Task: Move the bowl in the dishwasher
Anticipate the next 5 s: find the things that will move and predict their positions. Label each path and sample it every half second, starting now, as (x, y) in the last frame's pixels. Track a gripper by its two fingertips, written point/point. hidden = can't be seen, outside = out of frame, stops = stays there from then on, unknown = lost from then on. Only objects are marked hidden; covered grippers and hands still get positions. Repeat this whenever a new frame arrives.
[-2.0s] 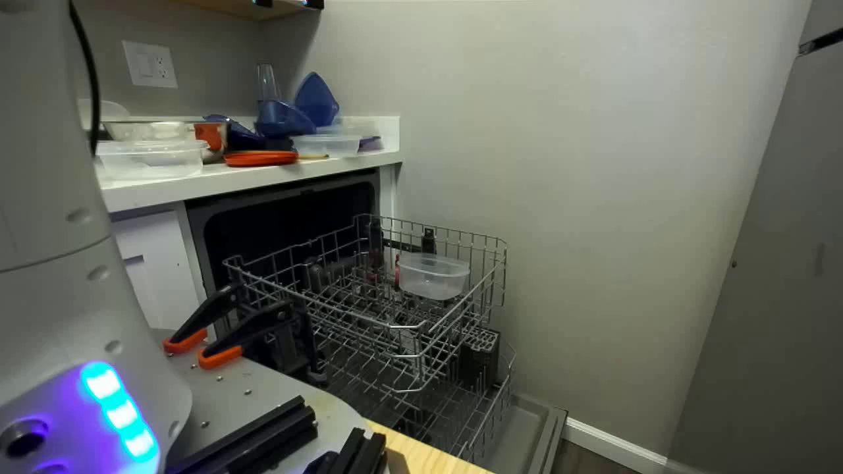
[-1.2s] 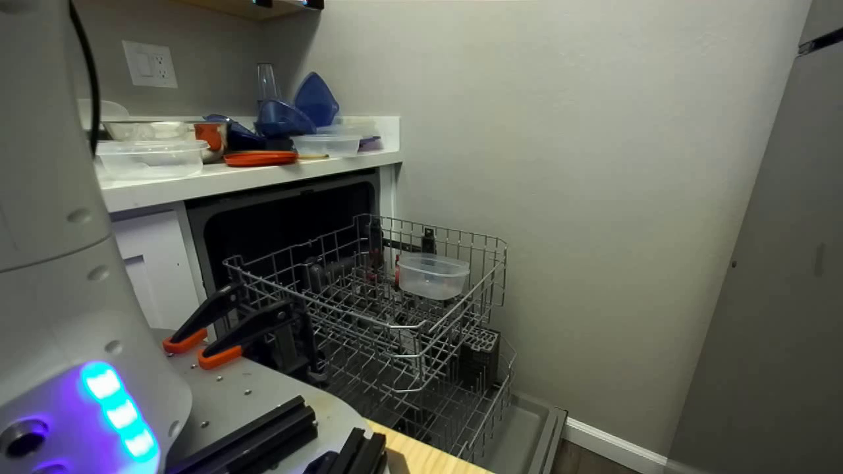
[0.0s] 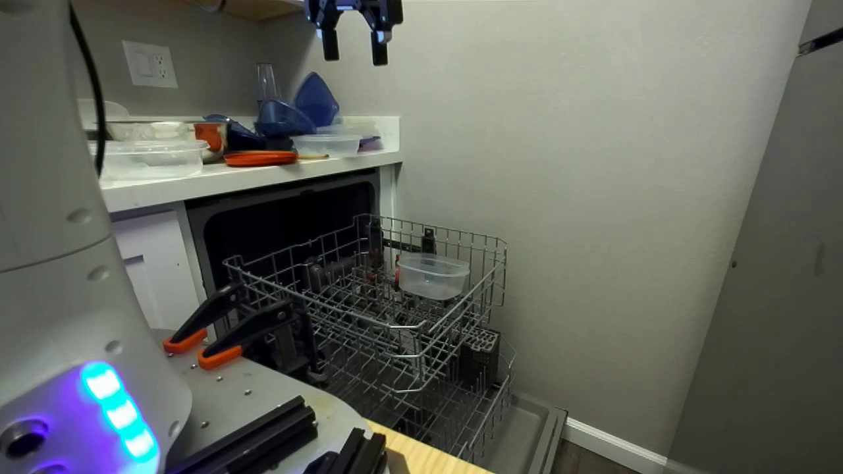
gripper: (379, 65)/(336, 62) (408, 109)/(367, 104) (432, 130)/(392, 126) (441, 143)/(402, 140) (441, 143)/(402, 140) (447, 148)/(407, 144) (478, 176)/(435, 173) (483, 205)/(441, 202) (477, 230)/(438, 225) (481, 245)/(446, 239) (477, 257)/(444, 249)

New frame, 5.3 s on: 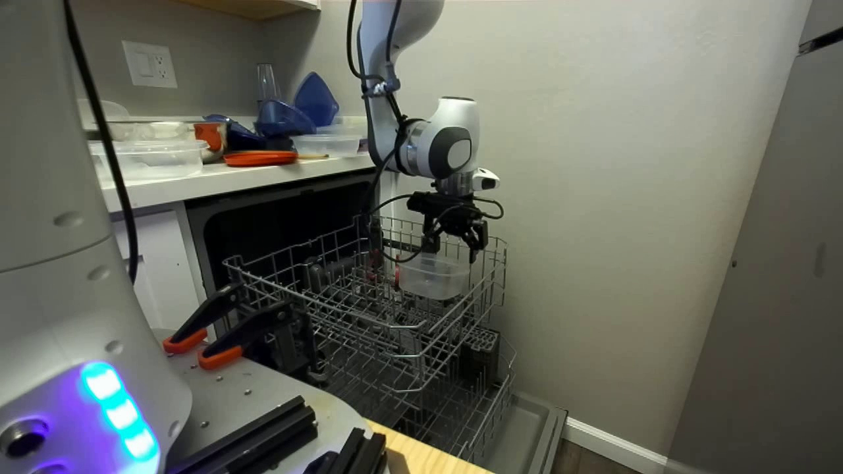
clear plastic bowl: (433, 275) (433, 275) (433, 275) (433, 275) (436, 267) (441, 246) (450, 230) (460, 216) (451, 213) (448, 207) (454, 193)
gripper: (471, 262)/(438, 253) (472, 276)/(441, 266) (466, 274)/(450, 269) (460, 273)/(460, 272) (467, 260)/(466, 259) (472, 224)/(472, 224) (474, 207)/(474, 207) (475, 182)/(475, 182) (462, 181)/(461, 181) (459, 176)/(458, 176) (461, 164)/(461, 165)

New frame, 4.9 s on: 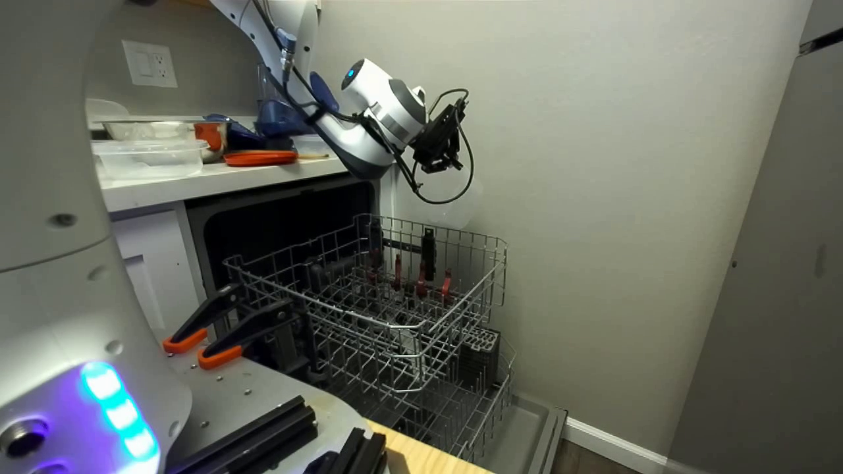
clear plastic bowl: (450, 199) (461, 179) (459, 175) (451, 175) (451, 176) (440, 173) (424, 170) (431, 176) (437, 174) (443, 190) (439, 200)
gripper: (459, 168)/(459, 168) (468, 144)/(468, 144) (461, 140)/(461, 140) (454, 143)/(454, 143) (455, 143)/(455, 144) (443, 137)/(442, 138) (417, 137)/(417, 137) (432, 147)/(432, 147) (432, 143)/(432, 143) (440, 160)/(440, 160) (449, 159)/(449, 160)

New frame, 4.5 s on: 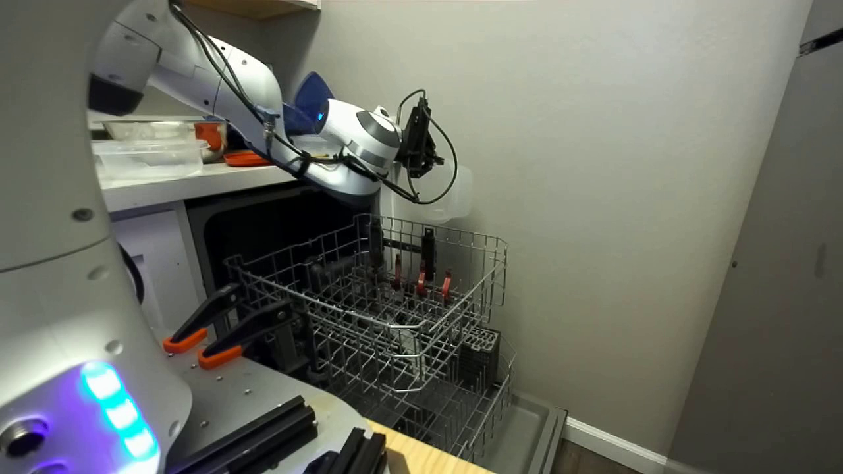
clear plastic bowl: (444, 192) (438, 200) (433, 208) (427, 223) (432, 230) (438, 239) stops
gripper: (441, 162)/(441, 163) (449, 159)/(449, 159) (433, 179)/(433, 179) (425, 197)/(425, 197) (431, 204)/(431, 204) (435, 196)/(431, 209) (439, 184)/(430, 211) (467, 174)/(449, 200) (479, 188)/(451, 206) (482, 197)/(458, 208) (479, 196)/(469, 199)

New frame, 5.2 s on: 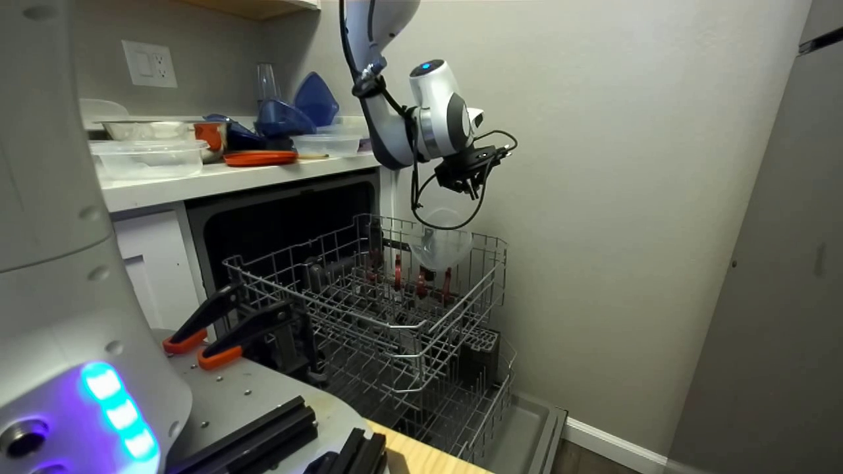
clear plastic bowl: (441, 240) (441, 240) (441, 240) (441, 240) (440, 240) (436, 240) (428, 247) (417, 274) (424, 292) stops
gripper: (476, 197)/(473, 198) (468, 192)/(468, 193) (463, 199)/(463, 199) (456, 211)/(456, 211) (451, 209)/(450, 209) (438, 206)/(437, 206) (418, 214)/(418, 214) (405, 228)/(405, 228) (401, 242)/(401, 242) (408, 240)/(408, 240) (423, 232)/(423, 232)

